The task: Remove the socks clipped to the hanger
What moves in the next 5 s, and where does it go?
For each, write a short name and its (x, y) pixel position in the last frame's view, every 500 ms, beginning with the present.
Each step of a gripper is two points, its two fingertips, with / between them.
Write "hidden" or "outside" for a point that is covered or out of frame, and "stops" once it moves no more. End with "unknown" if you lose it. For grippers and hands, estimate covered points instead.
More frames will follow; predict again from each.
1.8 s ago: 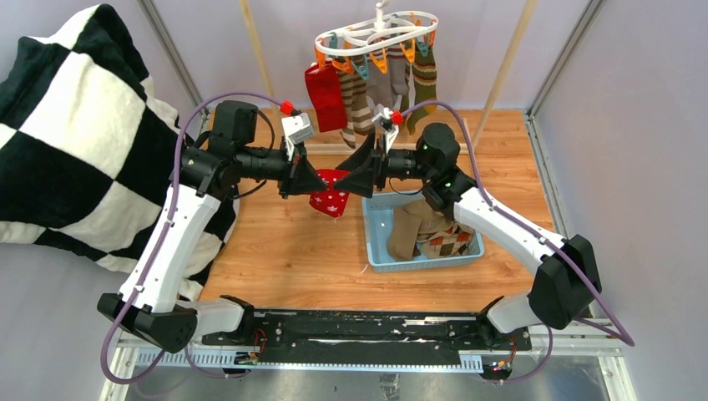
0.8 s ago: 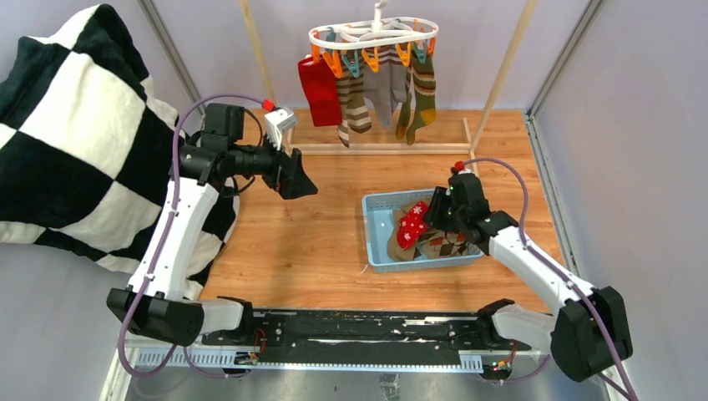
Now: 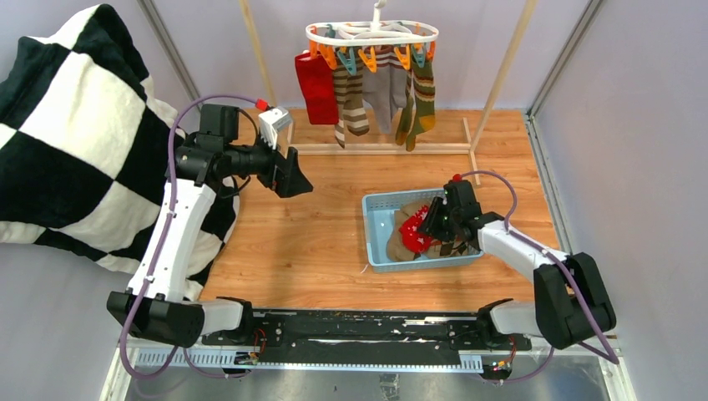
plain red sock: (317, 89) (319, 85) (317, 81) (314, 77) (318, 74) (319, 70) (311, 75) (316, 101) (332, 120) (338, 130) (337, 133)
brown striped sock: (340, 104) (343, 99) (342, 97) (339, 95) (344, 92) (344, 88) (338, 86) (333, 106) (344, 123) (350, 131) (347, 139)
olive green striped sock: (421, 96) (425, 91) (424, 91) (421, 95) (421, 97) (420, 99) (419, 98) (423, 91) (396, 89) stops
robot's left gripper: (293, 170)/(312, 186) (270, 163)/(293, 172) (265, 166)/(289, 174) (264, 168)/(289, 177) (264, 168)/(288, 178) (267, 169)/(290, 178) (267, 168)/(290, 178) (269, 159)/(291, 169) (297, 148)/(313, 163) (313, 145)/(326, 160) (328, 153)/(330, 155)
robot's right gripper: (418, 229)/(426, 232) (382, 168)/(405, 167) (318, 118)/(339, 108) (302, 103)/(323, 89) (315, 103)/(338, 91) (321, 87)/(347, 76) (313, 69)/(320, 66) (320, 93)/(320, 93) (335, 119)/(335, 118) (335, 132)/(336, 131) (336, 135)/(338, 133)

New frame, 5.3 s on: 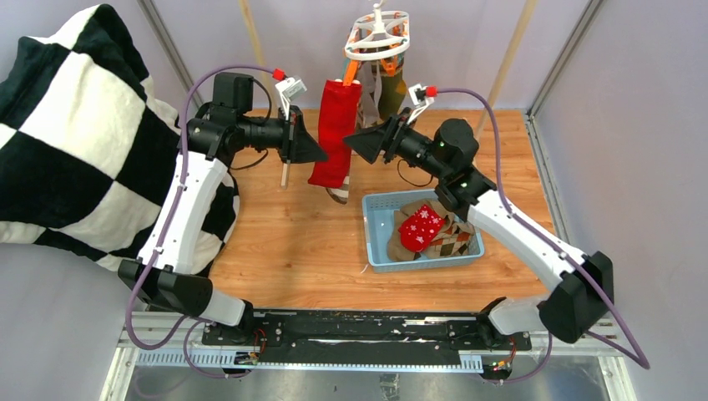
brown striped sock: (343, 144) (342, 144) (341, 146) (339, 144) (339, 144) (342, 144) (346, 142) (346, 138) (344, 137) (340, 130) (339, 128)
robot's left gripper: (328, 156)/(328, 156) (324, 156)/(324, 156) (324, 156)/(324, 156) (323, 156)/(323, 156) (323, 153)/(323, 153) (323, 153)/(324, 154) (310, 153)/(326, 169) (318, 155)/(332, 167) (334, 147)/(335, 148) stops
robot's right gripper: (344, 138)/(356, 132) (355, 144)/(370, 137) (329, 187)/(339, 178) (342, 204)/(354, 192) (326, 208)/(332, 199) (321, 192)/(327, 181) (324, 179)/(324, 179) (325, 179)/(325, 179) (323, 186)/(325, 181) (342, 127)/(358, 117) (334, 96)/(351, 96)

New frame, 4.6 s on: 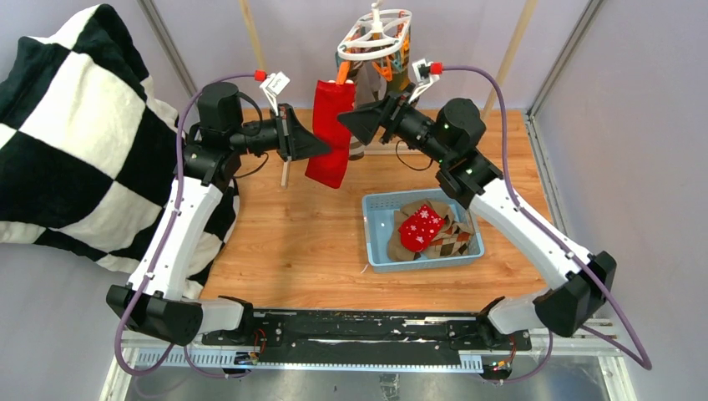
plain red sock: (331, 133) (330, 133) (330, 133) (321, 152) (314, 171) (314, 177) (316, 181) (328, 192) (363, 211) (389, 228) (384, 241)
brown striped sock: (340, 128) (339, 128) (338, 127) (347, 123) (347, 118) (340, 114) (338, 110) (333, 108) stops
brown striped sock: (356, 115) (357, 114) (356, 115) (356, 115) (353, 112) (349, 107) (350, 102) (346, 100) (347, 98) stops
olive green striped sock: (396, 82) (396, 84) (395, 85) (396, 86) (397, 86) (399, 86) (403, 85) (403, 86) (406, 89) stops
robot's left gripper: (330, 147)/(330, 147) (330, 147)/(330, 147) (330, 148)/(330, 148) (329, 151)/(329, 151) (325, 157)/(325, 158) (322, 165)/(322, 165) (323, 173)/(323, 173) (323, 179)/(323, 179) (310, 172)/(324, 194) (291, 172)/(312, 191) (281, 170)/(305, 186)
robot's right gripper: (339, 114)/(357, 106) (332, 88)/(347, 89) (332, 66)/(342, 68) (336, 61)/(338, 61) (332, 82)/(346, 84) (344, 164)/(355, 148) (330, 184)/(340, 153) (328, 182)/(329, 171) (346, 173)/(346, 173) (401, 224)/(402, 223) (394, 208)/(408, 205)

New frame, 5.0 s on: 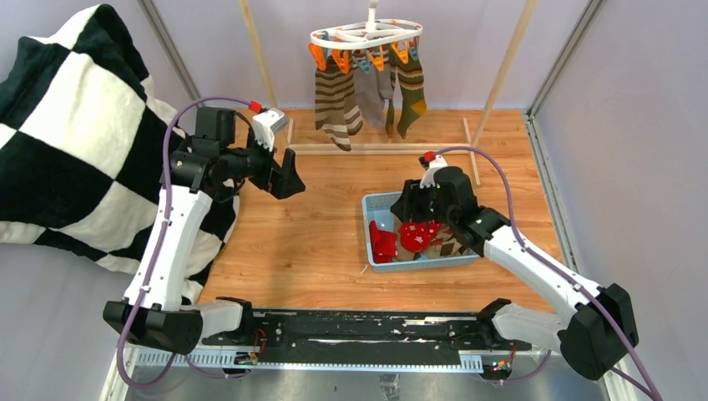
brown striped sock: (331, 105) (327, 104) (327, 102) (325, 101) (322, 108) (323, 122) (325, 130) (318, 130) (315, 133) (327, 140) (342, 146)
brown striped sock: (351, 95) (347, 94) (350, 93) (349, 91) (343, 91) (345, 93) (353, 98) (356, 108) stops
olive green striped sock: (410, 92) (409, 93) (412, 91) (412, 91) (408, 94) (403, 94) (389, 91) (391, 87) (398, 86) (387, 88) (386, 87)
robot's left gripper: (281, 170)/(305, 186) (272, 163)/(297, 177) (266, 159)/(292, 171) (263, 159)/(289, 173) (268, 161)/(293, 174) (282, 140)/(301, 150) (306, 144)/(315, 150) (307, 148)/(307, 148) (303, 151)/(303, 151) (314, 162)/(314, 162) (339, 168)/(339, 168)
robot's right gripper: (392, 208)/(404, 206) (390, 230)/(406, 227) (349, 152)/(377, 140) (326, 117)/(349, 104) (319, 114)/(319, 114) (326, 133)/(326, 133) (324, 143)/(324, 142) (327, 147)/(333, 138) (342, 142)/(357, 128) (336, 110)/(351, 104) (341, 106)/(356, 105)

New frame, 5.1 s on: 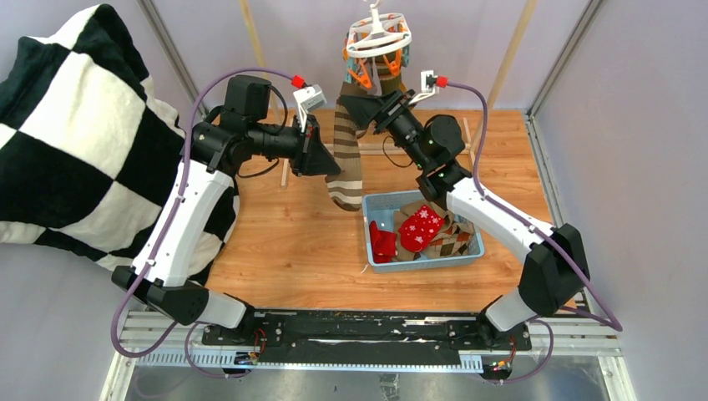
brown striped sock: (346, 147) (345, 145) (345, 145) (340, 187) (337, 196) (337, 196) (351, 209) (399, 223) (405, 231) (411, 234) (413, 233)
brown striped sock: (358, 106) (360, 106) (360, 110) (360, 111) (355, 106) (350, 103) (349, 103) (344, 95) stops
olive green striped sock: (389, 86) (387, 87) (387, 89) (391, 93) (391, 90) (398, 89) (402, 91) (405, 89) (406, 92) stops
robot's left gripper: (341, 169)/(341, 170) (340, 169)/(340, 169) (340, 168)/(340, 169) (339, 171)/(339, 171) (334, 178)/(334, 178) (334, 178)/(334, 178) (323, 165)/(339, 187) (291, 162)/(314, 177) (278, 169)/(304, 180) (275, 167)/(301, 178) (266, 165)/(292, 174)
robot's right gripper: (341, 95)/(357, 95) (336, 73)/(346, 75) (342, 63)/(346, 65) (348, 58)/(350, 59) (345, 109)/(354, 109) (341, 188)/(341, 174) (344, 192)/(344, 192) (396, 217)/(397, 216) (413, 203)/(429, 200) (408, 236)/(416, 236) (356, 143)/(383, 135)

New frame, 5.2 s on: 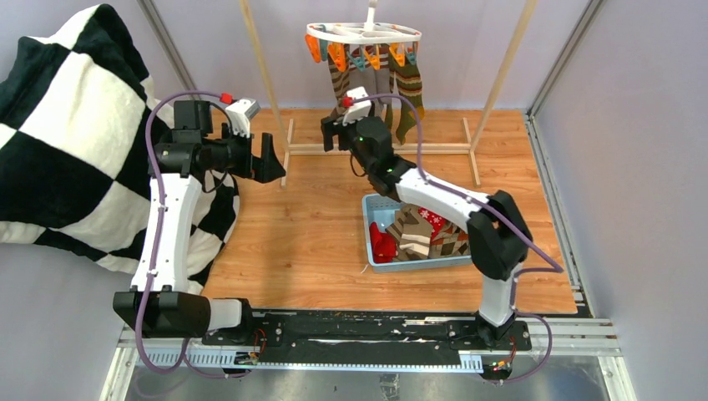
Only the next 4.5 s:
brown striped sock: (344, 95) (344, 95) (338, 119) (334, 143) (347, 157) (341, 154) (333, 154) (327, 158) (325, 161) (326, 164)
grey sock: (371, 91) (371, 91) (365, 95) (356, 102) (334, 124) (346, 125) (354, 125) stops
olive green striped sock: (408, 95) (408, 95) (398, 96) (381, 100) (328, 116) (356, 116) (374, 115) stops
white clip hanger: (364, 37) (364, 37) (373, 39) (380, 45) (372, 64) stops
wooden drying rack: (382, 75) (382, 75) (380, 78) (378, 82) (366, 100) stops
robot's left gripper: (259, 163)/(285, 171) (258, 165)/(284, 174) (261, 165)/(286, 173) (271, 156)/(290, 165) (307, 144)/(320, 159) (319, 162)/(329, 177) (322, 167)/(331, 183) (328, 182)/(328, 182) stops
robot's right gripper: (323, 125)/(351, 115) (333, 91)/(339, 89) (325, 99)/(325, 99) (324, 151)/(324, 151) (338, 157)/(338, 156) (326, 162)/(326, 161) (322, 155)/(322, 154) (324, 153)/(327, 150) (341, 140)/(357, 136) (331, 137)/(352, 128)

